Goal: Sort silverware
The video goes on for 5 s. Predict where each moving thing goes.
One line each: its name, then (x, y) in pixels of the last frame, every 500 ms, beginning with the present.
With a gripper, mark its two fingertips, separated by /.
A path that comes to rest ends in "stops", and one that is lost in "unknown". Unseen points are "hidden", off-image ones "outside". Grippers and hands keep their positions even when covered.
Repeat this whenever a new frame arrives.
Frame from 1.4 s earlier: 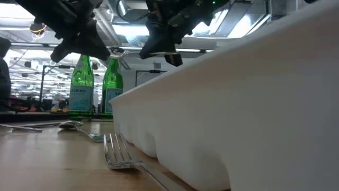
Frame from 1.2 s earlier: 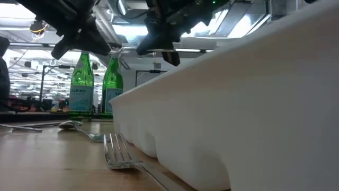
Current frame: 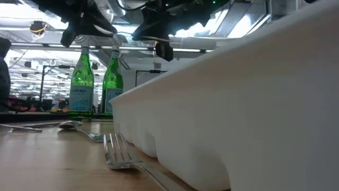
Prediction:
silver spoon: (131, 35) (134, 29) (137, 24) (139, 24) (176, 23) (188, 42) (180, 41) (182, 44) (182, 45) (179, 42) (182, 39)
robot's left gripper: (114, 35)/(116, 32) (116, 32)/(116, 31) (117, 26)/(117, 26) (125, 14)/(125, 14) (168, 10)/(168, 10) (192, 28)/(192, 28) (189, 23)/(189, 23) (192, 31)/(191, 31) (191, 32)/(190, 32) (190, 25)/(189, 25) (195, 21)/(193, 20)
robot's right gripper: (131, 29)/(132, 30) (132, 29)/(132, 31) (136, 18)/(137, 31) (163, 0)/(163, 11) outside/(187, 9) (205, 14)/(207, 22) (207, 13)/(209, 22) outside/(218, 7) outside outside (202, 2)/(215, 17)

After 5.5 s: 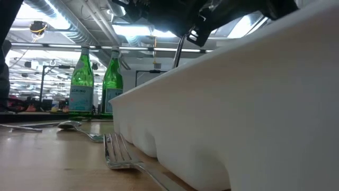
silver spoon: (183, 39) (181, 39) (178, 39) (178, 39) (179, 38) (179, 38) (179, 38) (181, 36) (192, 30) (199, 25) (204, 26)
robot's left gripper: (196, 19)/(195, 19) (195, 19)/(194, 18) (200, 22)/(194, 18) (189, 20)/(185, 16) (186, 26)/(175, 15) (172, 28)/(167, 22) (173, 21)/(171, 20) (177, 23)/(177, 22) (192, 10)/(192, 10) (192, 14)/(192, 14) (193, 1)/(193, 1)
robot's right gripper: (181, 14)/(195, 26) (181, 25)/(186, 29) (182, 25)/(187, 29) (181, 24)/(185, 27) (181, 24)/(183, 25) (181, 24)/(182, 25) (179, 22)/(181, 23) (180, 24)/(183, 26) (183, 21)/(202, 39) outside/(226, 5) outside

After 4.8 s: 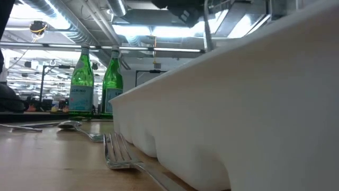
silver spoon: (207, 22) (201, 31) (213, 34) hidden hidden hidden hidden hidden hidden hidden hidden
robot's left gripper: outside (190, 21)/(190, 21) (217, 29)/(217, 29) (243, 43)/(241, 41) (245, 59)/(243, 59) (242, 68)/(240, 67) (224, 66)/(220, 60) (147, 67)/(145, 60) (115, 77)/(115, 72) (102, 95)/(106, 95) (88, 104)/(94, 104)
robot's right gripper: outside outside outside outside outside outside outside outside outside (200, 25)/(204, 26) (205, 38)/(208, 37)

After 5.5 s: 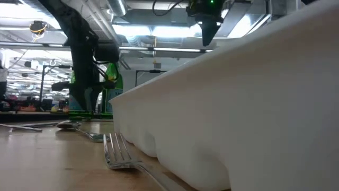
silver table knife: (95, 119) (95, 119) (95, 119) (95, 119) (95, 119) (95, 119) (95, 119) (100, 117) (112, 109) (136, 92) (154, 67)
robot's left gripper: (87, 111)/(94, 111) (82, 113)/(89, 113) (88, 111)/(94, 111) (89, 117)/(95, 116) (87, 121)/(93, 121) (86, 124)/(88, 124) (86, 126)/(88, 126) (95, 117)/(97, 117) (106, 114)/(109, 113) (140, 96)/(142, 94) (163, 67)/(164, 64)
robot's right gripper: (206, 42)/(208, 41) (197, 45)/(199, 47) (187, 74)/(188, 78) (178, 87)/(179, 90) (180, 90)/(181, 94) (180, 91)/(182, 94) (180, 91)/(182, 94) (180, 91)/(182, 94) (180, 91)/(182, 94) (188, 85)/(190, 89) (193, 55)/(195, 58)

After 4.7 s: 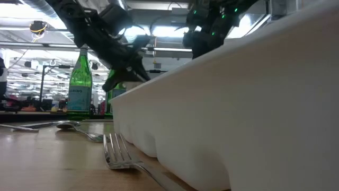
silver table knife: (148, 83) (157, 56) (164, 54) hidden hidden hidden hidden hidden hidden hidden hidden
robot's left gripper: (149, 86)/(151, 84) (166, 57)/(167, 53) (179, 44)/(180, 39) (215, 68)/(216, 64) (196, 104)/(198, 102) (196, 105)/(197, 102) (193, 102)/(199, 90) (161, 52)/(164, 40) (126, 49)/(128, 42) (126, 51)/(130, 44) (112, 68)/(116, 64)
robot's right gripper: (189, 72)/(191, 76) (194, 52)/(197, 55) (195, 51)/(197, 55) (194, 49)/(196, 54) (194, 46)/(195, 52) (194, 46)/(195, 52) (194, 46)/(195, 52) (188, 56)/(186, 59) (161, 67)/(157, 64) (156, 84)/(158, 84) (150, 93)/(158, 99)

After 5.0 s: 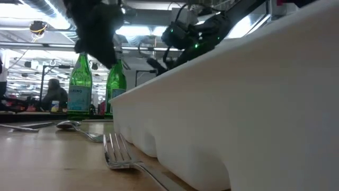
robot's left gripper: (112, 68)/(116, 64) (106, 72)/(107, 70) (123, 81)/(127, 79) (147, 101)/(153, 99) (148, 122)/(155, 120) (155, 120)/(162, 117) (158, 119)/(165, 116) (152, 124)/(159, 121) (136, 128)/(143, 126) (111, 121)/(117, 120) (118, 109)/(123, 108)
robot's right gripper: (150, 93)/(158, 99) (150, 104)/(158, 110) (150, 93)/(158, 97) (193, 78)/(201, 77) (194, 57)/(201, 56) (193, 56)/(200, 56) (193, 56)/(200, 56) (193, 56)/(200, 56) (196, 56)/(202, 56) (209, 31)/(214, 31) (256, 48)/(262, 49)

